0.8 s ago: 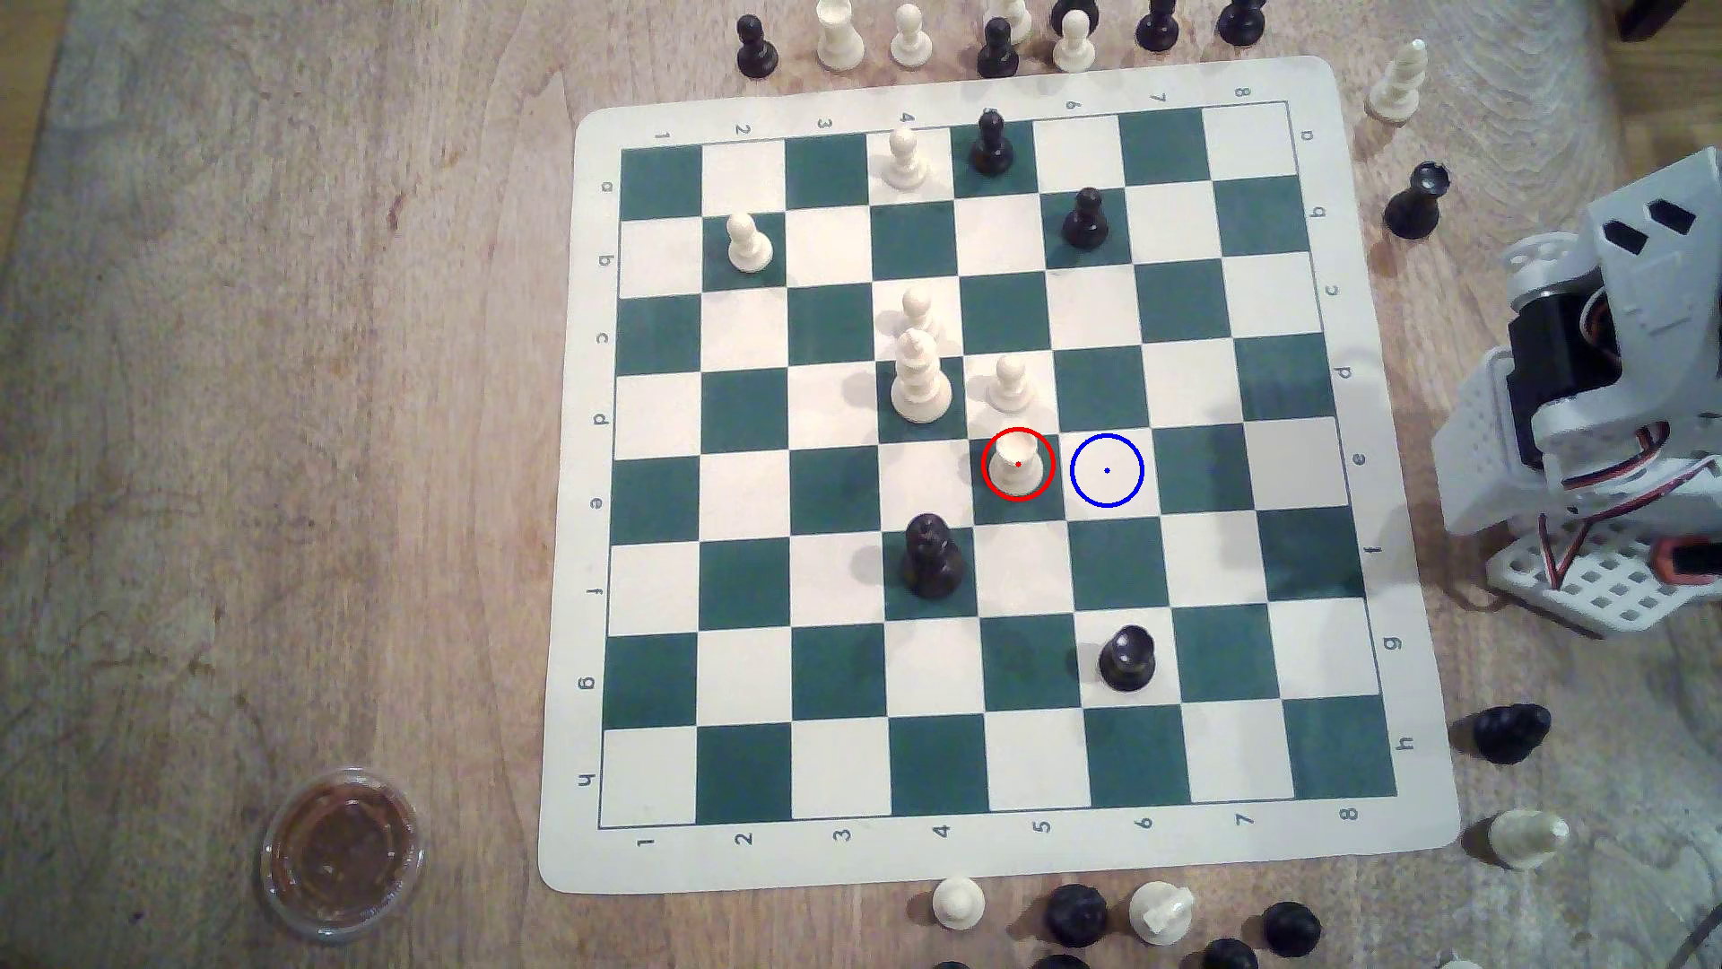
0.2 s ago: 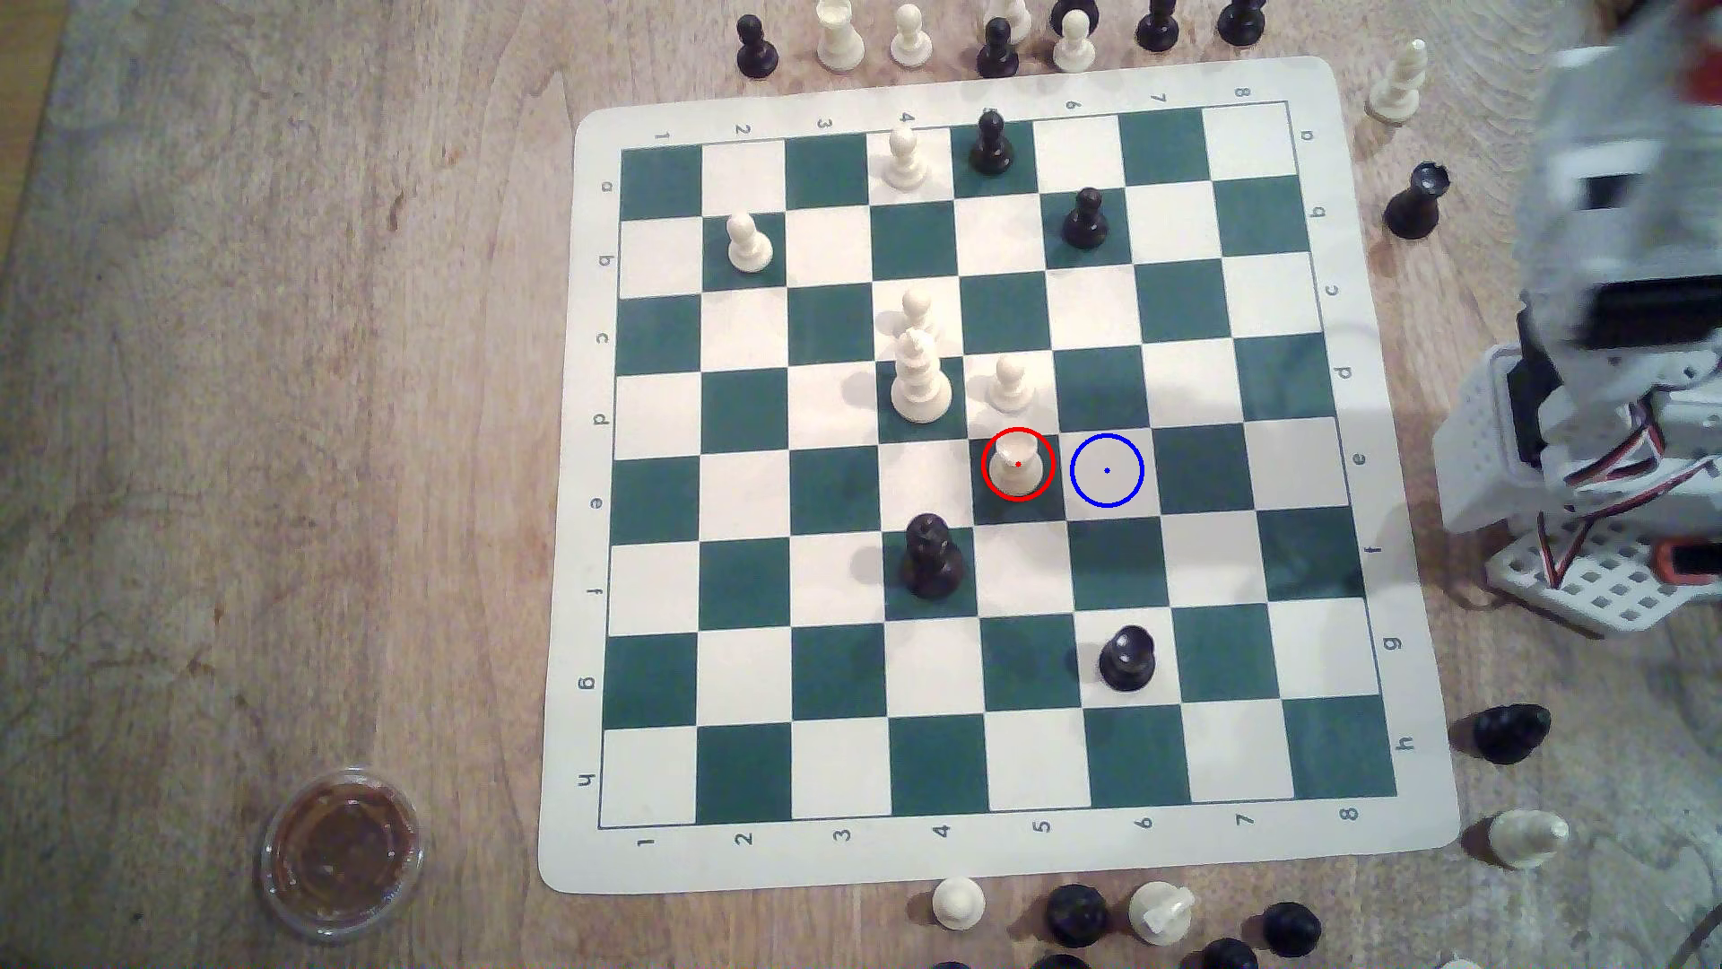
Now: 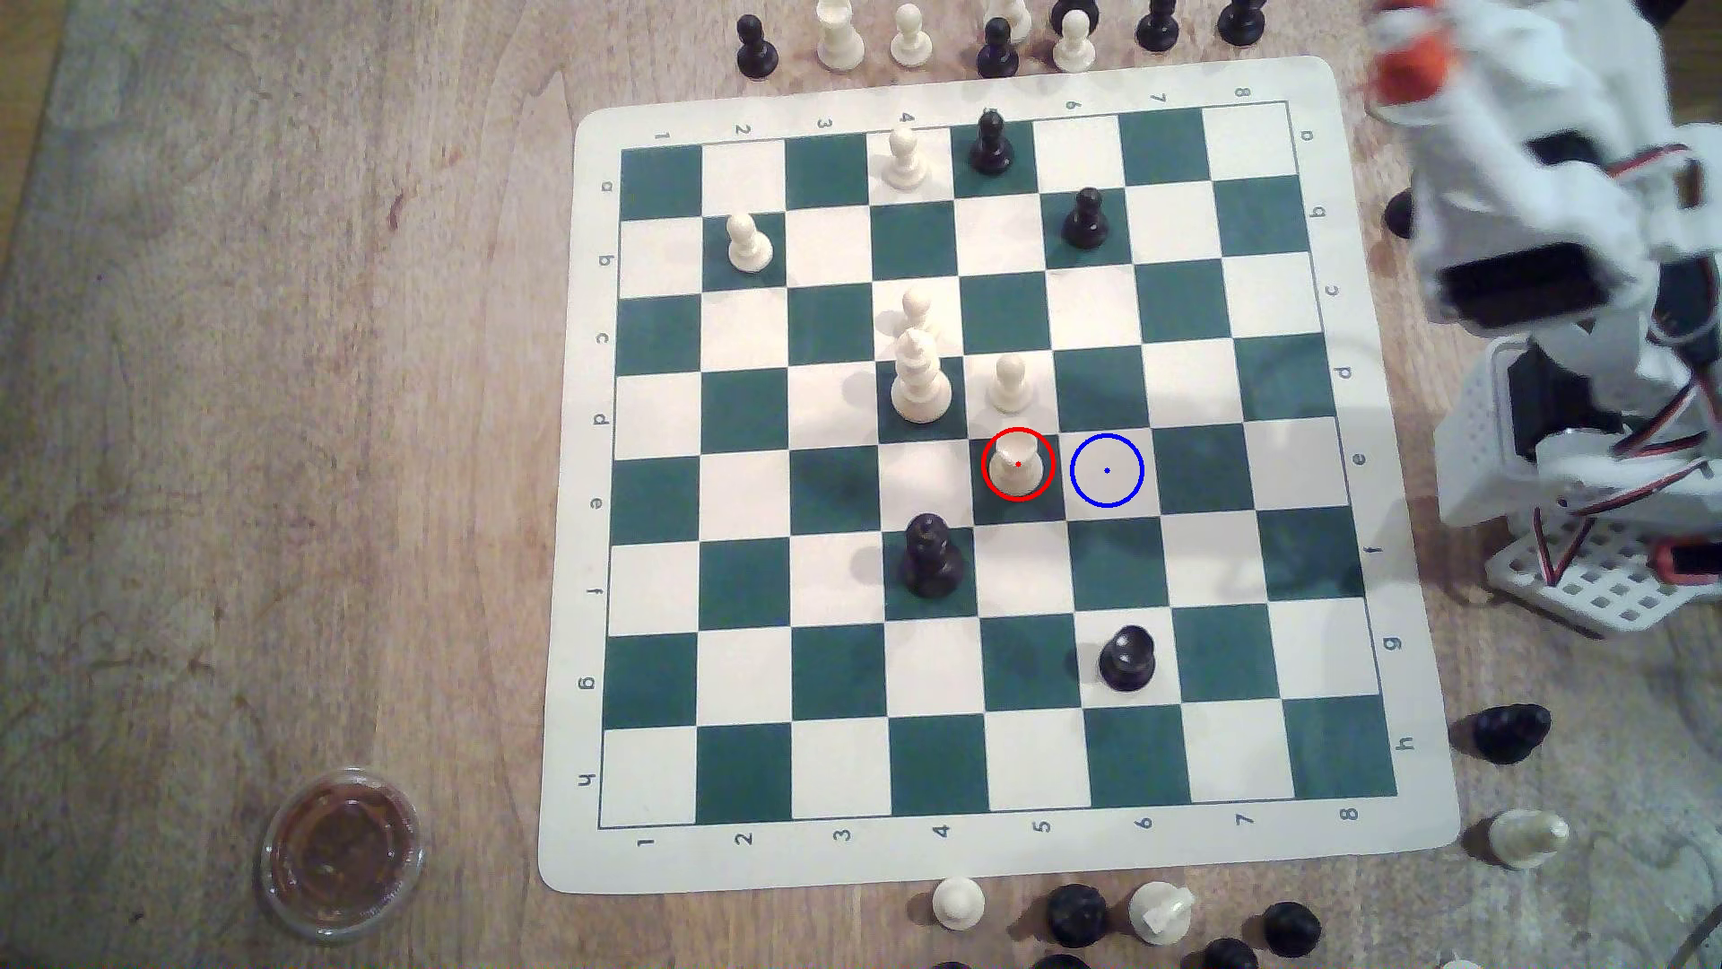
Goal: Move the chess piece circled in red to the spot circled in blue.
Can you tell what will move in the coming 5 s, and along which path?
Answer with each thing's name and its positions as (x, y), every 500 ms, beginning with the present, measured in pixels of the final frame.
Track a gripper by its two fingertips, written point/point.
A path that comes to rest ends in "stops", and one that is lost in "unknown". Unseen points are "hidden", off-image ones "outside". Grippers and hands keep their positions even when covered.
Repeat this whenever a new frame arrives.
white rook: (1017, 463) (1017, 463) (1017, 463) (1017, 463) (1017, 463) (1017, 463) (1017, 463) (1018, 461) (1039, 456) (1084, 457) (1108, 461)
gripper: outside/(1342, 1) (1125, 281)/(1125, 282) (1119, 425)/(1117, 447) (1085, 436)/(1072, 493) (1059, 445)/(1048, 499) (1011, 440)/(1002, 491) (997, 446)/(989, 494) (994, 445)/(990, 468) (998, 424)/(994, 447) (1071, 455)/(1069, 478) (1085, 435)/(1081, 457)

